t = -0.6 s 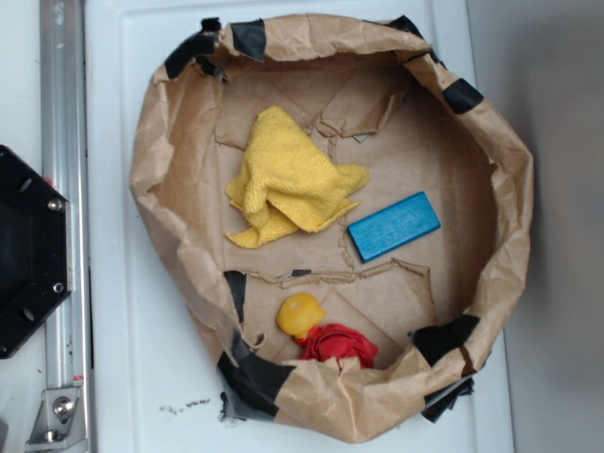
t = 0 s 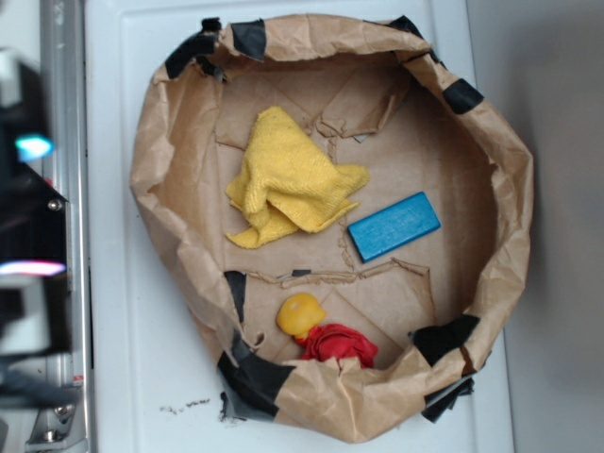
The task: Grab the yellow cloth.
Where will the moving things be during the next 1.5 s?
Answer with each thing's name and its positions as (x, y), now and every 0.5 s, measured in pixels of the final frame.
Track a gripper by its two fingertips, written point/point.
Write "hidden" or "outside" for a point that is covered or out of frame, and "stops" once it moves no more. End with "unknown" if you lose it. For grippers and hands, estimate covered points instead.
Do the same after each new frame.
black robot gripper: outside (229, 162)/(307, 172) (249, 170)/(323, 181) (275, 182)/(308, 187)

